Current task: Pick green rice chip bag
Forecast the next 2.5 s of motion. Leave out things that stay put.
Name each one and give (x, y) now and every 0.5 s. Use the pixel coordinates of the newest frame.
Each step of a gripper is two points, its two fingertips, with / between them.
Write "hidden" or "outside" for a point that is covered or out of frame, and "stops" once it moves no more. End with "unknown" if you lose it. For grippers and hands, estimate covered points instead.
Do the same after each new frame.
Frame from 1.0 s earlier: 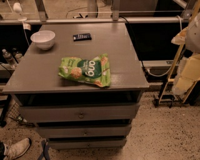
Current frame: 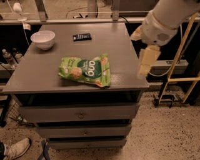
green rice chip bag: (85, 71) (85, 71) (85, 71) (85, 70) (85, 70) (88, 60)
robot gripper: (141, 78)/(141, 61) (122, 79)/(122, 62) (103, 81)/(102, 64) (88, 82)/(88, 65) (82, 82)/(84, 66) (85, 70)/(86, 61)

